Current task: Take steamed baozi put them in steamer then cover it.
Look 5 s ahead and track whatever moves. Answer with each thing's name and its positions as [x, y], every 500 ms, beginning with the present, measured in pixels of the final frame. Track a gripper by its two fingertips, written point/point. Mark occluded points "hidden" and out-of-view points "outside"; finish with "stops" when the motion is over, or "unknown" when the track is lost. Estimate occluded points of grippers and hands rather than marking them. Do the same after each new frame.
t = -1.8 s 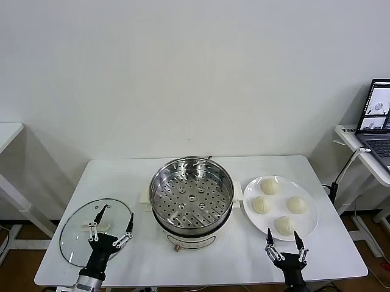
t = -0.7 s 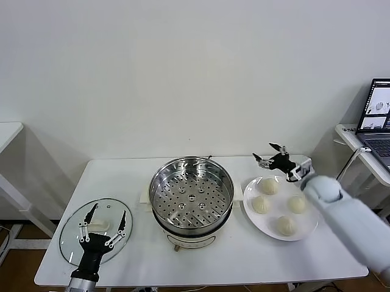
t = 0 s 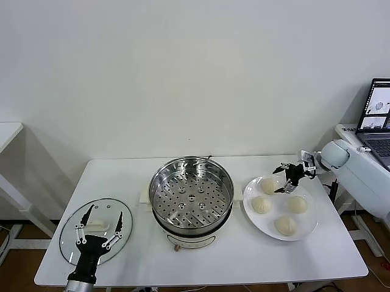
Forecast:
white baozi: [270, 186] [270, 186] [270, 187] [267, 179] [242, 155] [207, 159] [200, 172] [195, 180] stops
robot's right gripper: [279, 176]/[282, 195] [277, 177]/[281, 195] [274, 181]/[278, 196] [271, 173]/[276, 187] [229, 144]/[243, 157] [199, 160]/[217, 166] [192, 176]/[210, 179] [188, 174]/[210, 179] [237, 162]/[254, 179] [265, 184]/[274, 204] [263, 193]/[270, 212]

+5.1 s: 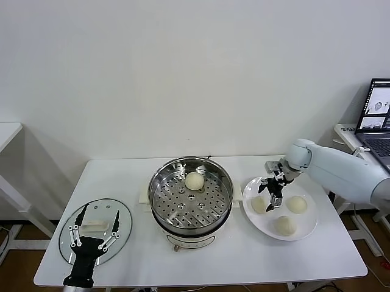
white baozi: [261, 204] [261, 204] [256, 188] [225, 174] [188, 181] [173, 192] [169, 196] stops
robot's left gripper: [86, 206]/[118, 212] [86, 205]/[118, 212] [87, 202]/[120, 208] [88, 199]/[121, 206] [89, 199]/[122, 205] [88, 198]/[121, 204] [86, 198]/[119, 204] [90, 197]/[123, 204] [92, 200]/[124, 207] [89, 203]/[121, 210] [88, 203]/[120, 210]
robot's right gripper: [262, 194]/[270, 213] [262, 197]/[268, 213] [258, 178]/[266, 193] [216, 162]/[226, 177] [183, 177]/[192, 193] [172, 185]/[180, 201] [169, 187]/[179, 207] [203, 167]/[215, 187] [267, 183]/[280, 203] [283, 207]/[295, 228] [285, 216]/[296, 236]

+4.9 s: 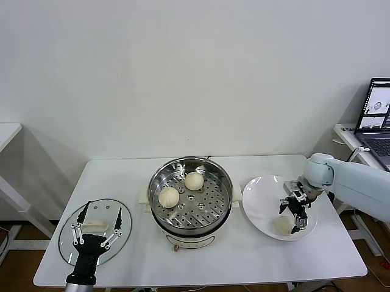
white baozi: [285, 226] [285, 226] [256, 218] [227, 211] [197, 203] [192, 217] stops
robot's right gripper: [285, 214]/[296, 235] [285, 216]/[294, 233] [262, 180]/[274, 194] [209, 175]/[228, 182] [190, 204]/[210, 203] [185, 219]/[204, 214] [181, 210]/[206, 204] [228, 160]/[248, 175] [289, 171]/[298, 191] [300, 192]/[306, 211] [298, 197]/[303, 215]

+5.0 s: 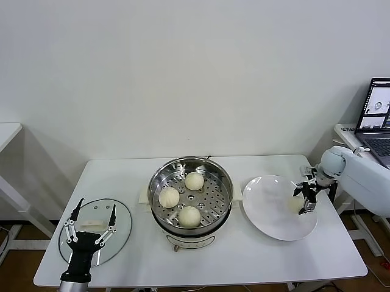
white baozi: [297, 204] [296, 198] [255, 170] [225, 175] [212, 187] [211, 194] [213, 197] stops
robot's left gripper: [82, 201]/[115, 207] [82, 199]/[116, 205] [86, 198]/[119, 205] [87, 198]/[120, 204] [85, 197]/[118, 203] [83, 197]/[116, 203] [82, 197]/[116, 203] [81, 195]/[114, 201] [78, 190]/[109, 198] [85, 196]/[106, 207] [82, 216]/[96, 229]
robot's right gripper: [298, 197]/[303, 215] [296, 191]/[301, 206] [256, 160]/[264, 176] [220, 168]/[230, 184] [211, 181]/[222, 196] [211, 187]/[222, 202] [211, 188]/[224, 206] [199, 177]/[210, 197] [188, 113]/[182, 137] [254, 106]/[231, 117] [286, 148]/[262, 152]

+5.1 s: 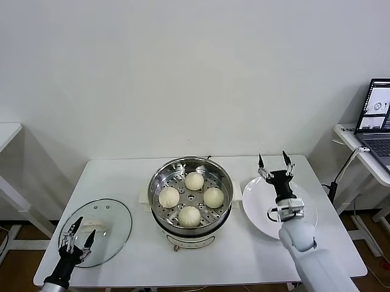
glass lid with white handle: [96, 232] [96, 232] [96, 232] [96, 232] [96, 232] [95, 232] [109, 211] [128, 184] [155, 179] [189, 188] [191, 190]
robot's left gripper: [82, 218]/[96, 231] [82, 220]/[93, 232] [84, 215]/[95, 227] [86, 209]/[97, 221] [89, 208]/[96, 217] [92, 214]/[94, 216] [81, 201]/[82, 203] [93, 155]/[95, 157] [159, 155]/[161, 157] [182, 162]/[183, 165] [189, 165]/[189, 168]
robot's right gripper: [286, 154]/[262, 157] [289, 171]/[265, 173] [289, 177]/[266, 179] [291, 180]/[267, 181] [293, 180]/[269, 182] [290, 180]/[266, 182] [288, 181]/[264, 183] [290, 182]/[266, 183] [295, 184]/[271, 185] [295, 185]/[271, 186] [297, 186]/[273, 187]

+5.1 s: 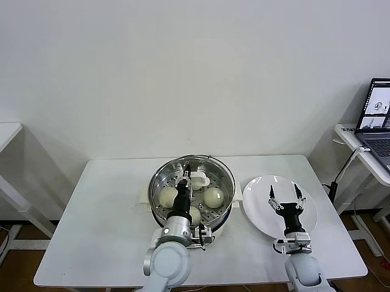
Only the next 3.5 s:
robot's left gripper: [189, 165]/[190, 168] [188, 167]/[188, 170] [188, 168]/[188, 170] [188, 168]/[188, 171] [186, 163]/[187, 176] [184, 165]/[187, 183] [157, 159]/[169, 177] [119, 166]/[143, 179]

